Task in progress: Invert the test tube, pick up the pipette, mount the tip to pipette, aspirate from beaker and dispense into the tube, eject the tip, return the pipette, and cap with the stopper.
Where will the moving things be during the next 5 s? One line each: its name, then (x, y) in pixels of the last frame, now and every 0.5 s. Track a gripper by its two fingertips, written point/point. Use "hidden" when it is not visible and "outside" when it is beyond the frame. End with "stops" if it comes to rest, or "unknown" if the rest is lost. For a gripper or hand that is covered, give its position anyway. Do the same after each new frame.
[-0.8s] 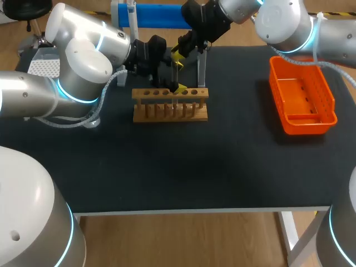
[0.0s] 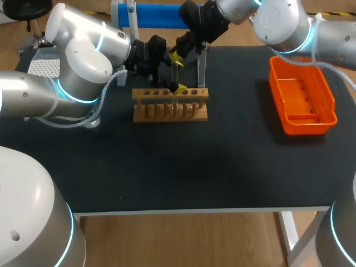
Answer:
robot's right gripper: (169, 59)/(169, 56) (170, 61)/(170, 58) (171, 64)/(170, 60) (172, 71)/(172, 60) (178, 72)/(177, 55) (180, 59)/(180, 57) (177, 54)/(177, 54) (171, 52)/(171, 52) (168, 54)/(168, 54) (167, 58)/(167, 58) (168, 60)/(168, 60)

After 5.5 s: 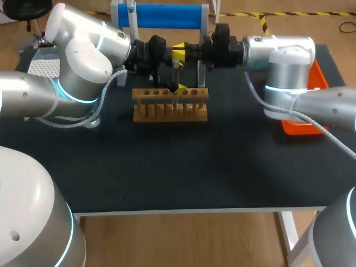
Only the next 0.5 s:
robot's right gripper: (170, 52)/(170, 51) (186, 65)/(186, 49)

